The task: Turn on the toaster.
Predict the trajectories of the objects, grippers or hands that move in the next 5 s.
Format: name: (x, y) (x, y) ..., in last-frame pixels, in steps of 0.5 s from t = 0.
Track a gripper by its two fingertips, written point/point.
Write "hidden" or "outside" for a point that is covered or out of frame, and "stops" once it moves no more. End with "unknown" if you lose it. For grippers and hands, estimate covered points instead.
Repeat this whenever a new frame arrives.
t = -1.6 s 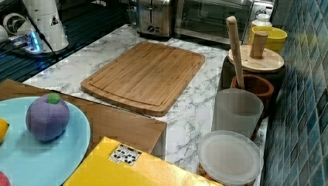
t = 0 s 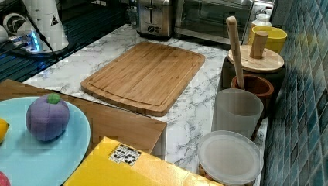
black toaster lever: (150, 7) (150, 7) (150, 7) (150, 7) (150, 7) (150, 7) (150, 9) (150, 12) (150, 18) (150, 21) (150, 22)
robot gripper: outside outside outside outside outside outside outside (147, 10)/(151, 11) (147, 16)/(152, 17) (147, 19)/(152, 20) (148, 20)/(152, 21)

